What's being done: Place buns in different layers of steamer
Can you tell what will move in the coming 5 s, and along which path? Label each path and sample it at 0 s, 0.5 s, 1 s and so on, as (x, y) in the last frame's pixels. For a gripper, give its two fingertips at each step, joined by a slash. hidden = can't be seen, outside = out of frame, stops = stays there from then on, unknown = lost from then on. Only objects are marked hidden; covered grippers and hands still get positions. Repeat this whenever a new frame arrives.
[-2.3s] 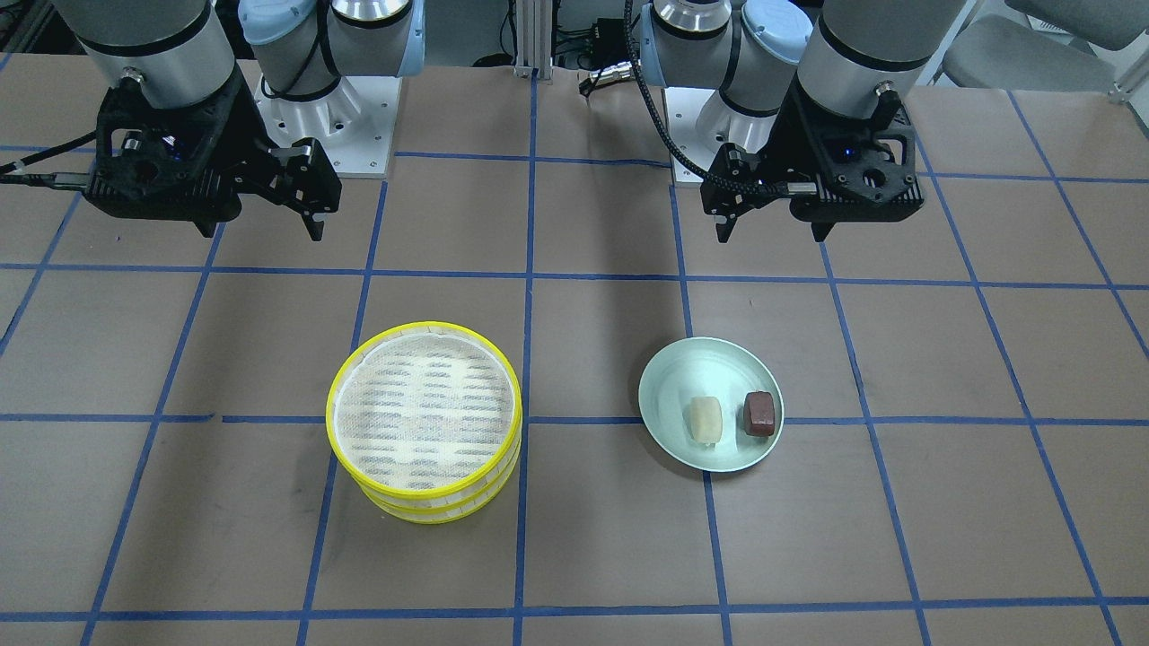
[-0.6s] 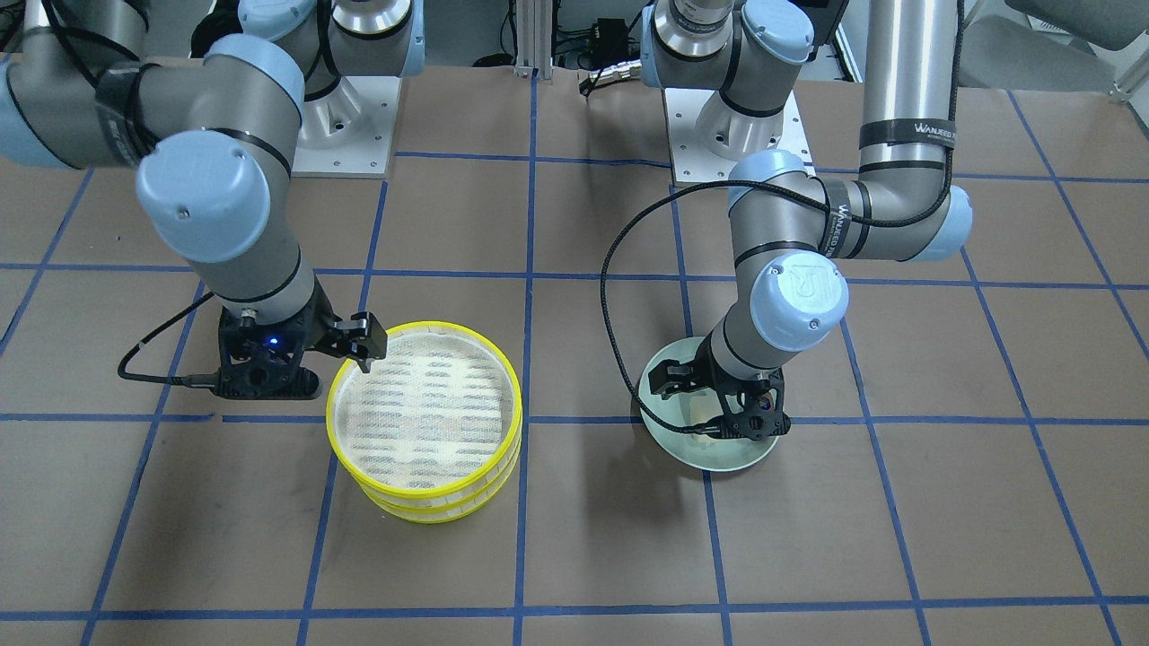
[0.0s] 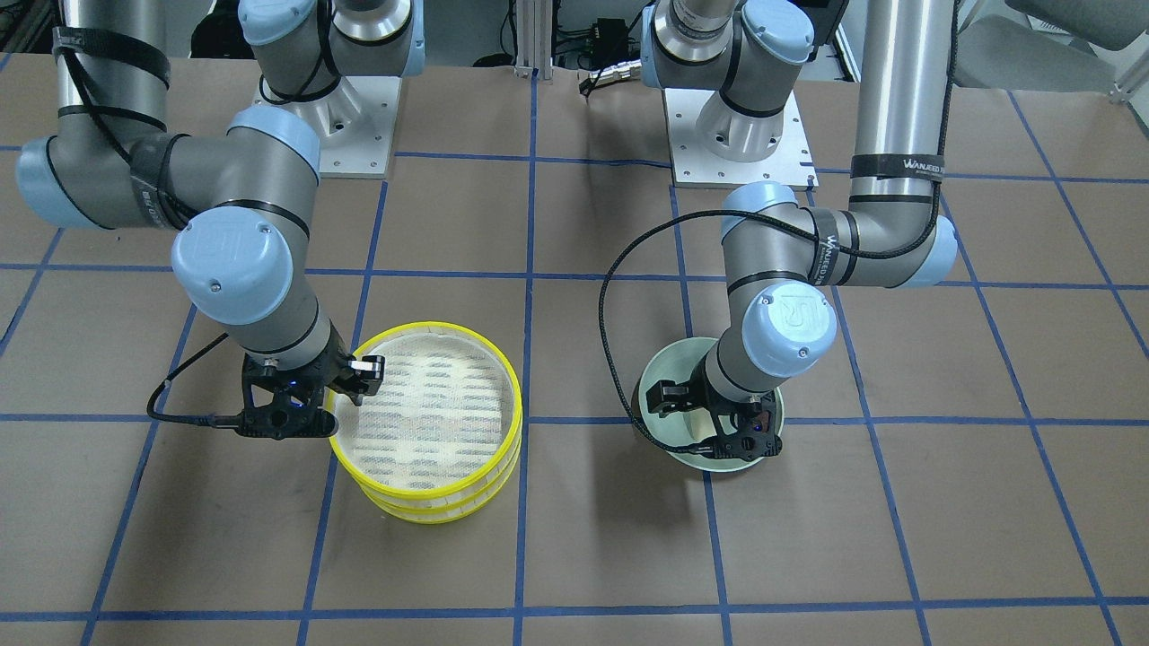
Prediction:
yellow-rimmed steamer layer: (425, 413) (399, 402) (373, 392) (325, 388) (268, 387) (212, 386) (207, 385) (208, 384) (247, 386) (299, 391) (360, 398)
white bun: (706, 420) hidden hidden hidden hidden hidden hidden hidden (465, 382) hidden hidden
robot's left gripper: (724, 406)/(664, 410) (704, 415)/(685, 415) (705, 422)/(699, 422) (673, 410)/(668, 410) (550, 395)/(545, 396) (468, 386)/(463, 387) (474, 378)/(439, 385) (490, 371)/(424, 383) (535, 390)/(467, 400) (676, 412)/(605, 412) (768, 410)/(701, 407)
robot's right gripper: (364, 396)/(319, 396) (340, 395)/(333, 395) (298, 377)/(291, 377) (175, 382)/(168, 382) (117, 376)/(109, 376) (116, 376)/(109, 376) (118, 375)/(110, 375) (119, 374)/(111, 374) (133, 375)/(126, 374) (251, 381)/(243, 381) (339, 390)/(332, 389)

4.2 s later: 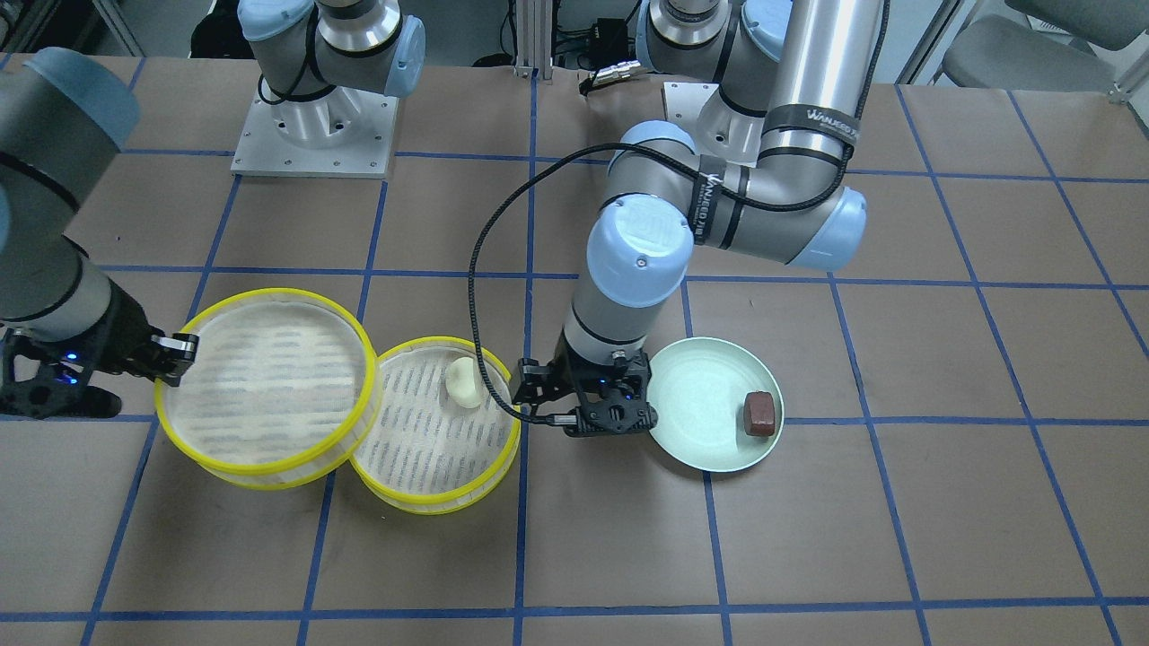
yellow-rimmed steamer layer: (267, 388) (329, 395) (390, 402) (424, 405) stops
brown bun: (759, 413) hidden hidden hidden (759, 413) (758, 416) (757, 420) (737, 419) (645, 396) (553, 373) (516, 373)
robot's left gripper: (596, 403)/(526, 409) (744, 415)/(673, 412) (769, 407)/(704, 404) (769, 406)/(705, 402) (776, 408)/(712, 405) (789, 410)/(725, 406) (781, 416)/(734, 410) (762, 421)/(750, 419) (714, 406)/(705, 405) (564, 369)/(557, 369) (461, 362)/(454, 362)
robot's right gripper: (177, 378)/(169, 377) (314, 385)/(307, 385) (342, 394)/(335, 394) (338, 394)/(331, 394) (341, 391)/(334, 390) (358, 389)/(313, 386) (346, 334)/(257, 331) (332, 234)/(235, 230) (339, 198)/(247, 195) (338, 195)/(245, 192) (330, 196)/(237, 191)

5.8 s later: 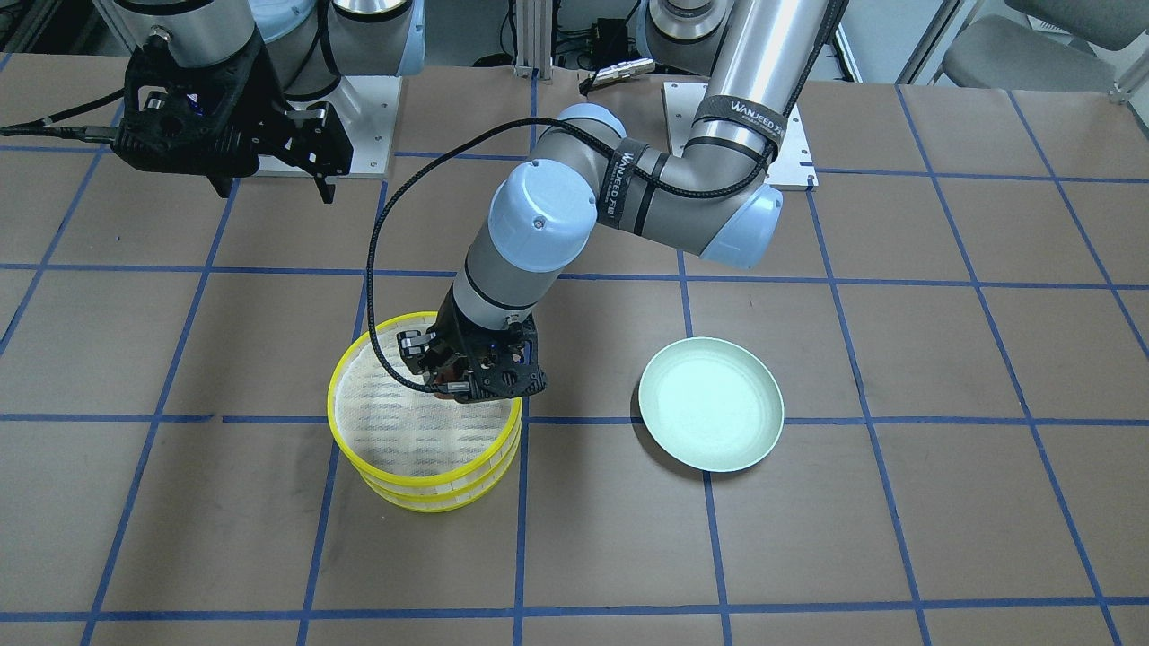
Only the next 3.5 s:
robot's left gripper: (447, 376)/(433, 377) (470, 373)/(421, 378) (483, 373)/(431, 377) (585, 366)/(521, 362) (735, 285)/(661, 277) (809, 230)/(730, 226) (821, 222)/(742, 217) (818, 218)/(740, 213)
robot's right gripper: (328, 199)/(235, 194) (326, 204)/(233, 199) (326, 217)/(231, 213) (338, 296)/(248, 294) (343, 325)/(255, 323) (345, 254)/(251, 254) (350, 219)/(256, 220) (352, 219)/(258, 221)

